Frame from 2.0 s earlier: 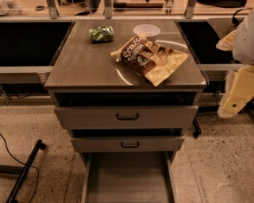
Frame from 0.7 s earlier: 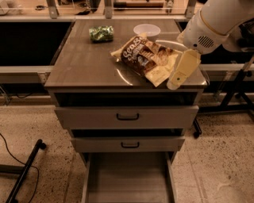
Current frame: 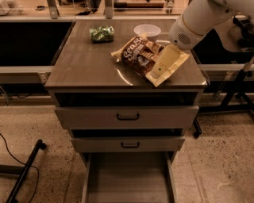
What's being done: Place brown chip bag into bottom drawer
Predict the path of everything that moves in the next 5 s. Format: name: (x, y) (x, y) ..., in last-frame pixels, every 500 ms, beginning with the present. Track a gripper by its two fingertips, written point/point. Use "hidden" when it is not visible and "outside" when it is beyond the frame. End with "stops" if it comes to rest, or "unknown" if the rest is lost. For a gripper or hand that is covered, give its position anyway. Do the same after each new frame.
brown chip bag: (149, 59) (149, 59) (149, 59) (148, 60) (146, 62) (143, 63) (140, 65) (135, 74) (130, 83) (126, 94) (122, 107)
robot gripper: (154, 77)/(169, 35) (146, 71)/(162, 34) (137, 68)/(153, 35) (134, 68)/(149, 37) (133, 67)/(142, 46) (134, 66)/(139, 55) (136, 64)/(139, 56) (132, 73)/(135, 65) (128, 82)/(132, 74) (124, 93)/(128, 84) (121, 107)/(125, 98)

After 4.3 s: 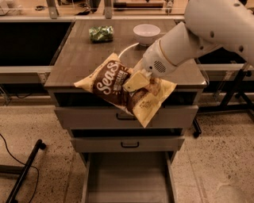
brown chip bag: (127, 89) (123, 103) (119, 116) (116, 127) (116, 135) (117, 146) (117, 156) (118, 160) (123, 167) (130, 174) (134, 178)
robot gripper: (125, 88)/(129, 80) (122, 102)/(126, 94) (119, 116)/(123, 108) (117, 127)/(121, 119) (117, 136)/(121, 128) (118, 147)/(122, 139) (119, 158)/(122, 150) (119, 162)/(123, 154) (124, 169)/(128, 161) (132, 176)/(135, 169) (136, 181)/(139, 174)

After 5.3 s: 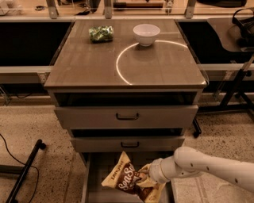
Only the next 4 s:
brown chip bag: (135, 181) (137, 182) (139, 183) (138, 183) (138, 182) (138, 183) (138, 182) (139, 182) (139, 187)
robot gripper: (137, 184)/(140, 177) (139, 185)/(142, 178) (140, 186)/(143, 179) (140, 186)/(143, 179) (140, 185)/(143, 178) (139, 186)/(142, 179) (139, 185)/(142, 178) (139, 186)/(143, 173) (140, 195)/(144, 163)

